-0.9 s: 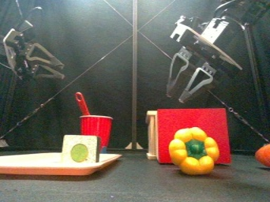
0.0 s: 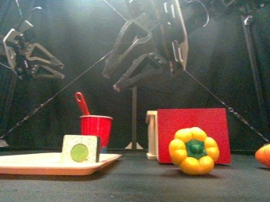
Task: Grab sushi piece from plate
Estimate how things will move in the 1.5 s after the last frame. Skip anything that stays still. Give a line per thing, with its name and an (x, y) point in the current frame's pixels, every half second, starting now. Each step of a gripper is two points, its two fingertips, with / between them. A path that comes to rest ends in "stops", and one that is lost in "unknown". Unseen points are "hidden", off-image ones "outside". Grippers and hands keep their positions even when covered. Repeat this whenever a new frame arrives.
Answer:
robot's right gripper: (110, 59)/(126, 80) (88, 76)/(104, 94) (74, 106)/(93, 116) (72, 129)/(92, 133)

